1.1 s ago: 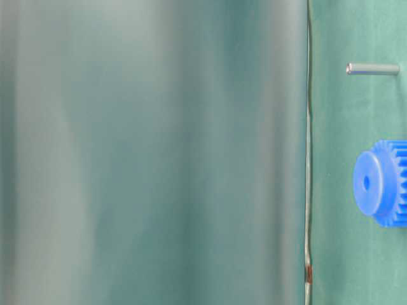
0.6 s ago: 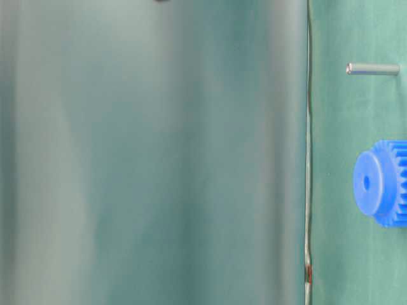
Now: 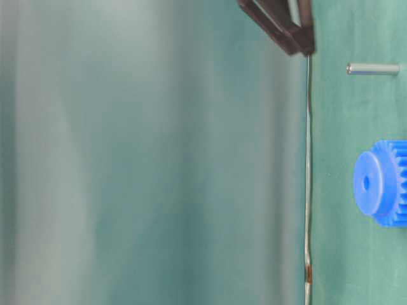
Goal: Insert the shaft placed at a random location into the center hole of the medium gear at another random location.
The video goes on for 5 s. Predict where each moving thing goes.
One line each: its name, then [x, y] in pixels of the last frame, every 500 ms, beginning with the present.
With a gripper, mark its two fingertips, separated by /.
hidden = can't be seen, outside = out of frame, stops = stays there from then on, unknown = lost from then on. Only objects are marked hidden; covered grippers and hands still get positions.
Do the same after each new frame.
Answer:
silver metal shaft: [373, 69] [373, 69] [372, 69] [367, 68] [327, 65] [287, 62] [291, 85] [295, 142] [303, 179] [318, 179] [333, 180]
black robot gripper: [309, 53]/[292, 53] [349, 79]/[329, 75] [356, 83]/[340, 79] [348, 80]/[341, 78] [306, 77]/[303, 75] [267, 74]/[265, 73] [269, 98]/[267, 96] [271, 155]/[269, 153] [278, 193]/[276, 190] [294, 194]/[292, 191] [309, 195]/[307, 192]

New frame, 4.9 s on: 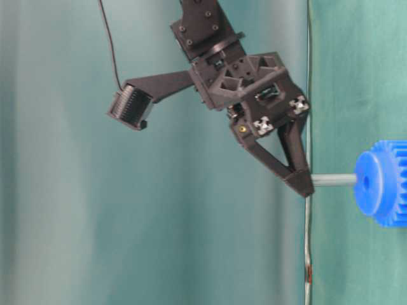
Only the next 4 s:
silver metal shaft: [331, 180] [340, 182] [344, 183] [346, 183] [347, 184] [365, 183] [384, 182] stops
black robot gripper: [308, 194]/[305, 191] [317, 198]/[315, 194] [322, 199]/[319, 196] [323, 199]/[321, 195] [324, 199]/[322, 195] [343, 198]/[340, 194] [362, 197]/[358, 194] [361, 201]/[349, 192] [359, 205]/[340, 191]

